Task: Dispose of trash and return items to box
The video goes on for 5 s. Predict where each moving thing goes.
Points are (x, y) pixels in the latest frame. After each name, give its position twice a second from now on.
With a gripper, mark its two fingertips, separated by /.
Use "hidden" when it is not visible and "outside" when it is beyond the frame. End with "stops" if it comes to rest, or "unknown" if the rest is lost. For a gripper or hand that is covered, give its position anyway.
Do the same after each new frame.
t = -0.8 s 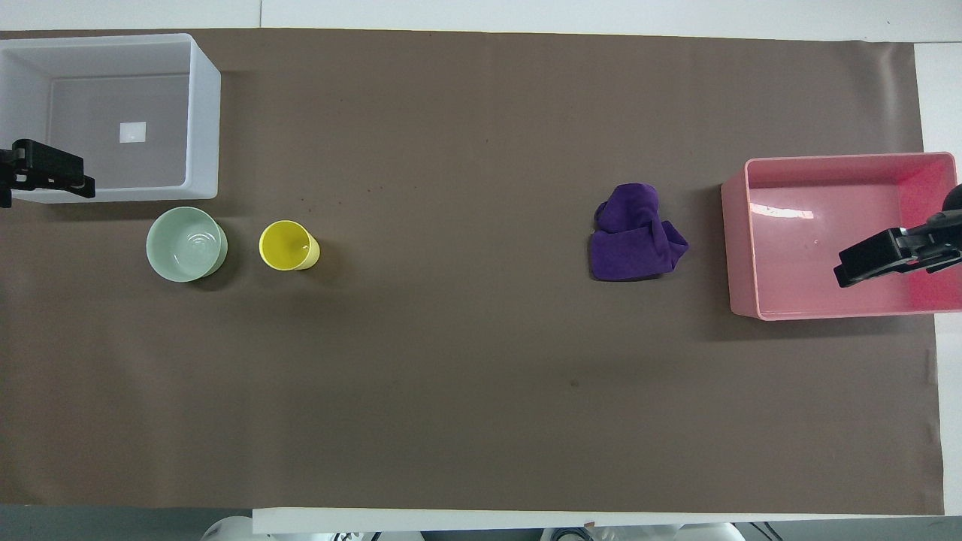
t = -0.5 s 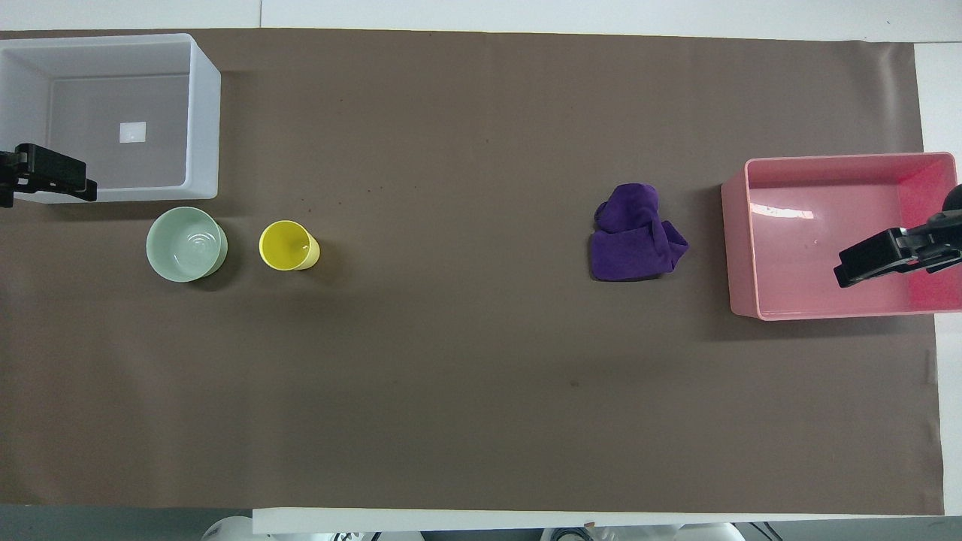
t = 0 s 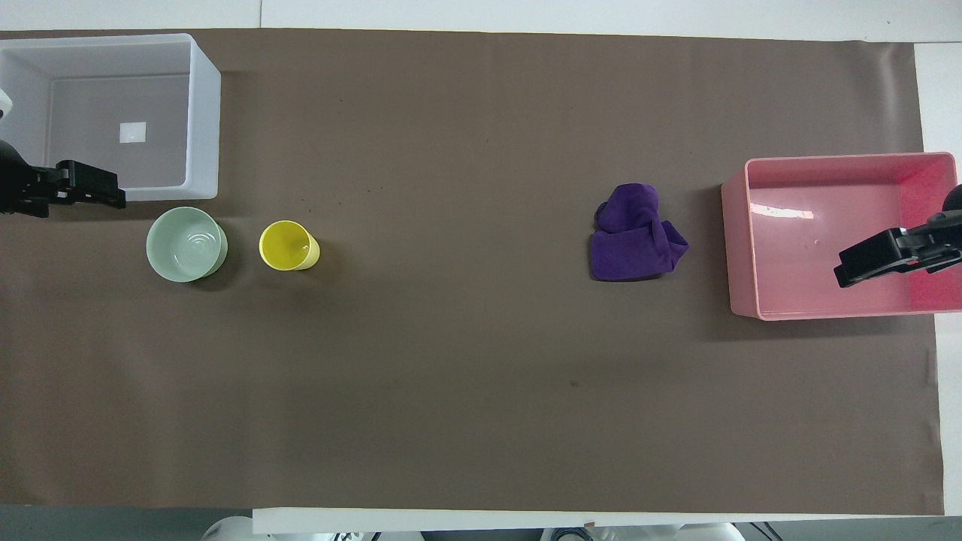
pale green bowl: (186, 245) (186, 245) (186, 244) (170, 229) (122, 164) (121, 113) (141, 111) stops
purple cloth: (634, 236) (634, 236) (634, 236) (634, 236) (634, 236) (636, 237) (665, 226) (760, 207) (859, 232) (839, 252) (811, 258)
left gripper: (125, 192)/(123, 204) (157, 212)/(157, 225) (181, 228)/(183, 242) (154, 216)/(157, 232) (93, 156)/(98, 180) (96, 107)/(100, 131) (120, 103)/(126, 124) (119, 103)/(127, 125) (243, 186)/(242, 206) (287, 227)/(285, 245) (271, 218)/(268, 235)
right gripper: (836, 269)/(840, 284) (830, 252)/(834, 267) (797, 230)/(802, 245) (664, 199)/(670, 215) (613, 217)/(620, 230) (608, 219)/(616, 233) (643, 199)/(649, 213) (741, 177)/(747, 192) (852, 205)/(855, 219) (832, 226)/(837, 239) (795, 213)/(800, 226)

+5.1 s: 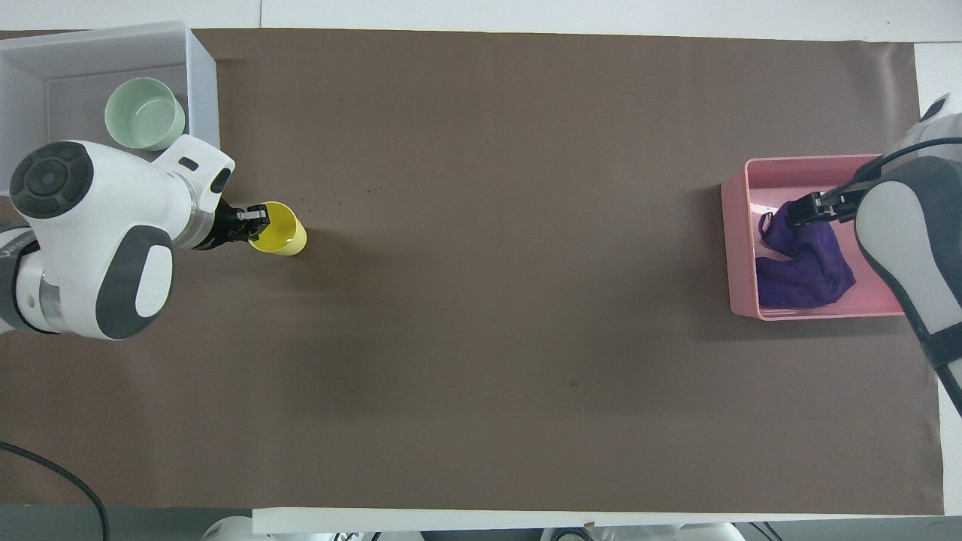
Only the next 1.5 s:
yellow cup: (277, 228) (184, 121) (110, 100) (123, 109)
left gripper: (266, 215)/(263, 231) (154, 102)/(157, 136) (84, 85)/(87, 115) (112, 98)/(79, 137)
right gripper: (785, 209)/(789, 222) (755, 205)/(761, 226) (823, 233)/(826, 254) (831, 260)/(835, 276)

